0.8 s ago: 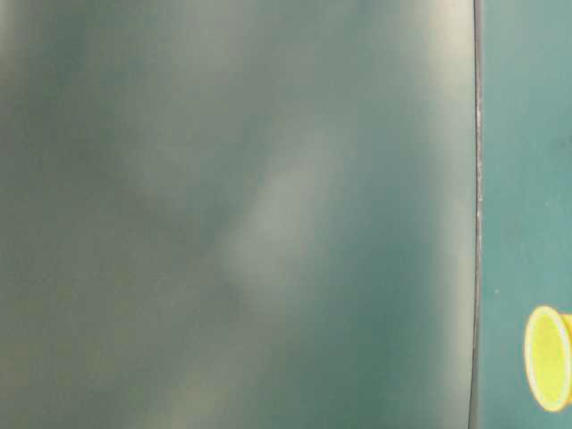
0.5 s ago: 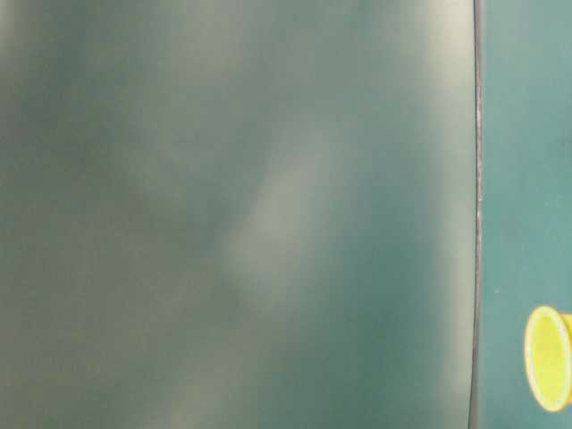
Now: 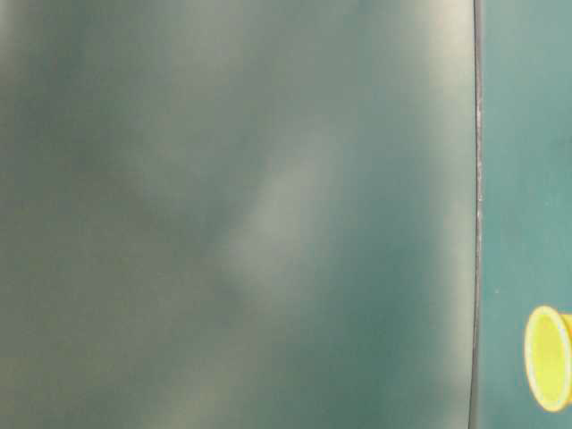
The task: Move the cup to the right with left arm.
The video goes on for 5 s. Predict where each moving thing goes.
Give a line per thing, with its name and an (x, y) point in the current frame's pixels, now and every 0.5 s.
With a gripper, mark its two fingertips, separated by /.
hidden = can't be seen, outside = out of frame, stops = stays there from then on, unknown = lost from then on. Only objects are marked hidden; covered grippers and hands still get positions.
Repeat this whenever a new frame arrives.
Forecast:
yellow-orange plastic cup: (552, 358) (552, 358) (552, 358) (552, 358) (552, 358) (552, 358) (552, 357) (547, 352) (528, 305) (504, 189) (480, 72)
black and white robot gripper: outside outside outside outside (564, 404)/(570, 426) (564, 371)/(570, 406) (564, 353)/(570, 383) (553, 337)/(570, 359) (526, 287)/(562, 298) (500, 165)/(531, 167) (474, 44)/(501, 35)

